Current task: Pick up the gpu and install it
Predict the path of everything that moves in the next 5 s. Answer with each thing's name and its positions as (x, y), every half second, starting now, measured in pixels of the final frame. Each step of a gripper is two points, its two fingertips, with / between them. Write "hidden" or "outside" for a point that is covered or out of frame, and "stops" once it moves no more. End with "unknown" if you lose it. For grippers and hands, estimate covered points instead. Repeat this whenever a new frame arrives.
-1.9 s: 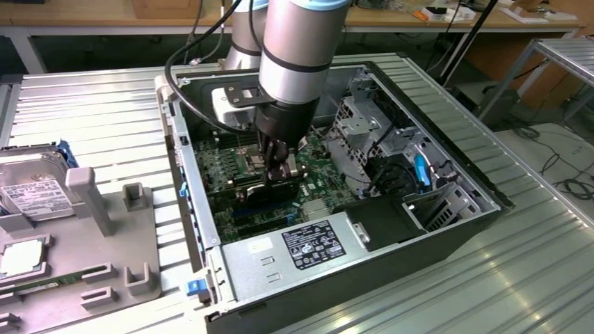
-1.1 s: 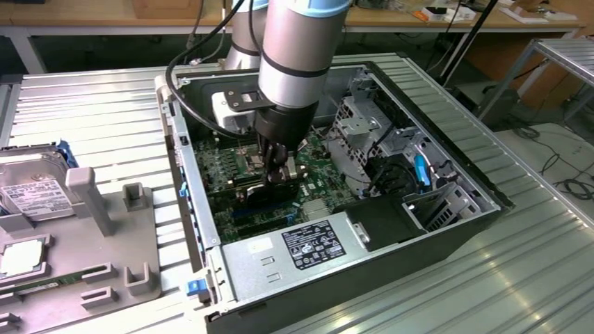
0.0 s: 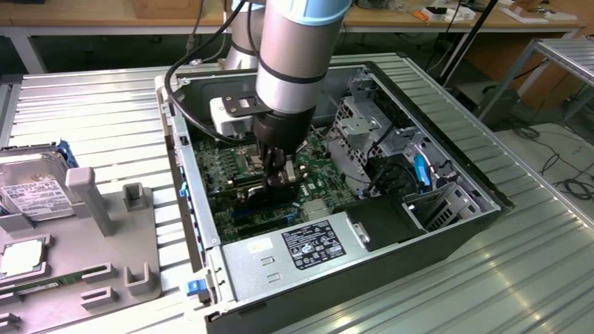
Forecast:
gripper: (319, 178)/(319, 178) (318, 177)/(319, 177) (319, 173)/(319, 173) (314, 172)/(314, 173) (308, 168)/(308, 168) (301, 168)/(301, 168) (291, 169)/(291, 169) (284, 170)/(284, 170) (276, 170)/(276, 170) (268, 170)/(268, 170) (267, 170)/(267, 170)

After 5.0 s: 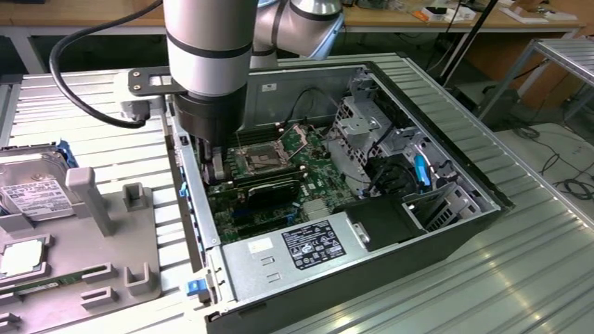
gripper: (267, 170)/(267, 170) (267, 168)/(267, 168) (267, 168)/(267, 169) (266, 168)/(266, 168) (266, 168)/(266, 168) (266, 169)/(267, 169) (269, 170)/(269, 170) (270, 171)/(270, 171) (291, 169)/(291, 169) (313, 169)/(313, 170) (319, 172)/(319, 173)

